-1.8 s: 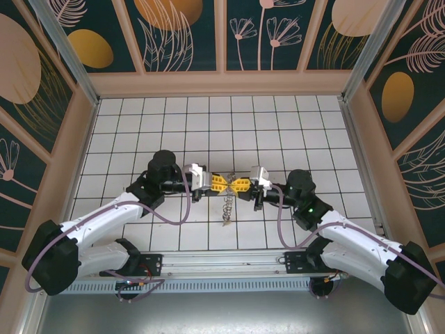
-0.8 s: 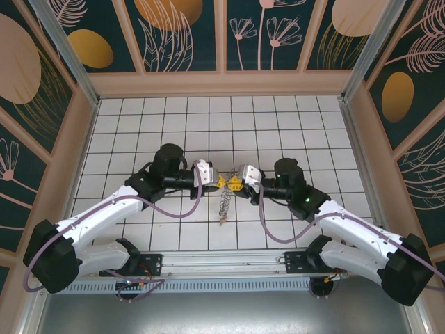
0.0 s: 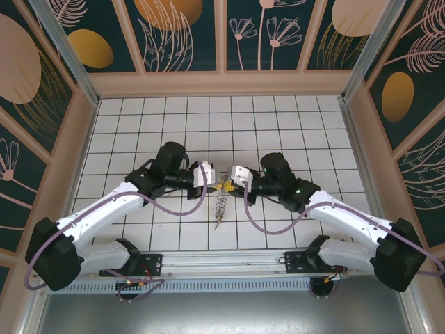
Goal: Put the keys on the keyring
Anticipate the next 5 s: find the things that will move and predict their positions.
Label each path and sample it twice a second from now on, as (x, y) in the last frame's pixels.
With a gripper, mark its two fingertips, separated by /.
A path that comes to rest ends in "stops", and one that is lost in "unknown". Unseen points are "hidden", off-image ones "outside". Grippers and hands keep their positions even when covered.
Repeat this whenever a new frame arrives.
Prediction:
key with yellow tag: (218, 223) (218, 224) (219, 222) (223, 214) (209, 209) (198, 208) stops
robot's left gripper: (221, 184)/(221, 185) (221, 184)/(221, 189) (223, 181)/(223, 183) (221, 180)/(222, 181) (221, 176)/(221, 177) (219, 172)/(221, 179) (197, 151)/(208, 158) (179, 155)/(191, 158) (180, 158)/(191, 161) stops
robot's right gripper: (225, 187)/(225, 187) (225, 188)/(226, 187) (225, 184)/(225, 183) (226, 187)/(227, 183) (226, 189)/(228, 184) (233, 179)/(236, 174) (248, 156)/(255, 157) (225, 162)/(231, 169) (227, 168)/(231, 174) (228, 172)/(231, 176) (230, 172)/(232, 176)

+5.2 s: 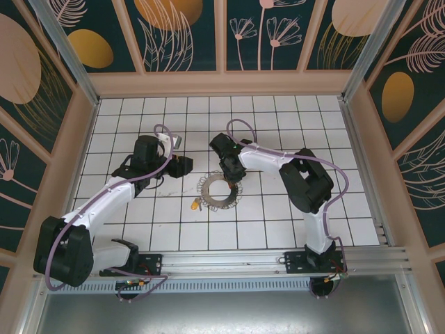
large metal ring with small keyrings: (220, 191) (220, 192) (220, 189) (219, 178) (222, 179) (222, 186) (216, 199) (210, 201) (208, 198) (207, 193) (207, 192)
key with yellow tag: (197, 205) (197, 205) (197, 205) (198, 200) (209, 208) (214, 217) (214, 230) (210, 231) (208, 222) (207, 210) (206, 210)
robot's left gripper: (182, 159)/(192, 162) (182, 159)/(192, 161) (182, 158)/(192, 161) (180, 146)/(190, 149) (180, 136)/(189, 141) (196, 155)/(202, 172) (205, 166)/(207, 185) (206, 174)/(206, 191) (206, 179)/(206, 189) (207, 184)/(207, 185) (207, 180)/(207, 181)
robot's right gripper: (230, 172)/(232, 176) (231, 173)/(232, 174) (230, 168)/(230, 168) (223, 156)/(224, 156) (221, 154)/(222, 154) (220, 162)/(220, 162) (212, 181)/(212, 181) (208, 183)/(208, 183) (207, 183)/(207, 183) stops

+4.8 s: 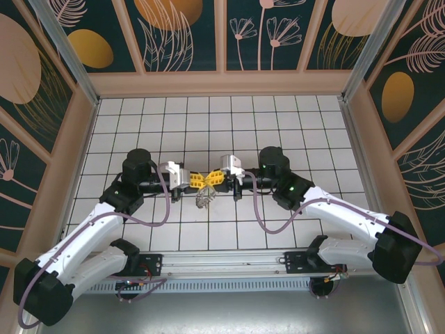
key with yellow tag: (206, 204) (207, 219) (201, 215) (205, 213) (207, 209) (212, 219) (207, 212) (203, 209) (208, 223) (206, 224) (204, 225)
robot's left gripper: (207, 182)/(207, 183) (206, 178)/(206, 178) (206, 177)/(206, 178) (205, 177)/(205, 178) (204, 176)/(205, 180) (201, 175)/(202, 184) (201, 171)/(203, 179) (198, 171)/(200, 181) stops

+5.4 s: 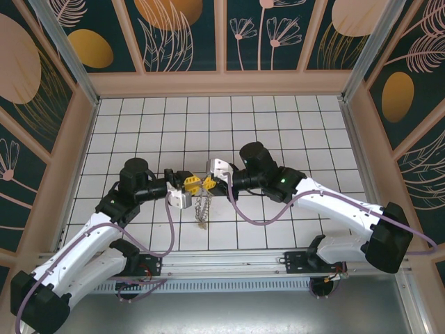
large metal ring with small keyrings: (204, 198) (203, 195) (202, 188) (208, 184) (205, 181) (204, 184) (206, 188) (206, 189) (206, 191) (201, 196) (201, 194)
key with yellow tag: (202, 225) (204, 218) (197, 209) (206, 207) (202, 208) (202, 213) (207, 217) (206, 218) (206, 219) (194, 221) (199, 220)
robot's left gripper: (200, 179)/(200, 185) (198, 181)/(198, 182) (197, 175)/(198, 176) (200, 173)/(201, 175) (202, 176)/(203, 180) (187, 157)/(193, 168) (201, 170)/(203, 184) (203, 179)/(203, 181) (201, 182)/(201, 183) (197, 186)/(197, 187) (198, 186)/(198, 187)
robot's right gripper: (204, 187)/(204, 187) (203, 185)/(203, 185) (200, 177)/(200, 177) (204, 171)/(204, 170) (205, 167)/(205, 167) (206, 172)/(206, 172) (205, 177)/(205, 177) (205, 179)/(205, 179) (208, 187)/(209, 181) (210, 197)/(211, 185) (204, 194)/(204, 188)

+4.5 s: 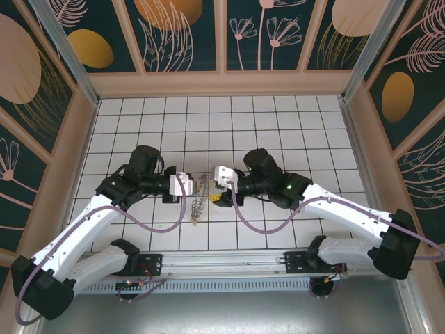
large metal ring with small keyrings: (201, 196) (201, 194) (203, 193) (204, 195) (209, 191) (209, 190) (206, 193) (204, 189) (205, 192) (209, 198) (205, 197)
key with yellow tag: (194, 221) (199, 220) (202, 219) (204, 219) (207, 216) (206, 217) (214, 221) (200, 210) (201, 218) (217, 225) (212, 226)
robot's left gripper: (197, 186)/(197, 187) (198, 186)/(198, 187) (199, 186)/(199, 187) (199, 181)/(200, 187) (202, 178)/(203, 187) (204, 177)/(205, 180) (202, 172)/(204, 184) (203, 181)/(204, 183) (203, 180)/(203, 186) (205, 183)/(205, 186) (201, 185)/(201, 186)
robot's right gripper: (210, 197)/(211, 185) (204, 194)/(204, 188) (202, 190)/(202, 186) (203, 186)/(203, 186) (206, 182)/(206, 182) (205, 178)/(206, 178) (205, 180)/(205, 180) (206, 182)/(206, 182) (208, 182)/(208, 182) (208, 184)/(208, 184) (206, 186)/(207, 179)

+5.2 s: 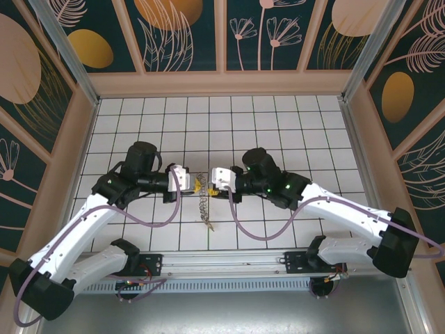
key with yellow tag: (210, 226) (207, 225) (204, 224) (208, 224) (213, 223) (218, 223) (211, 228) (204, 233) (200, 234) (212, 220) (210, 227)
robot's right gripper: (208, 190)/(209, 183) (207, 195)/(207, 188) (202, 194)/(201, 190) (205, 193)/(205, 193) (206, 187)/(206, 187) (205, 185)/(205, 185) (206, 193)/(207, 187) (206, 195)/(206, 190) (206, 196)/(206, 191) stops

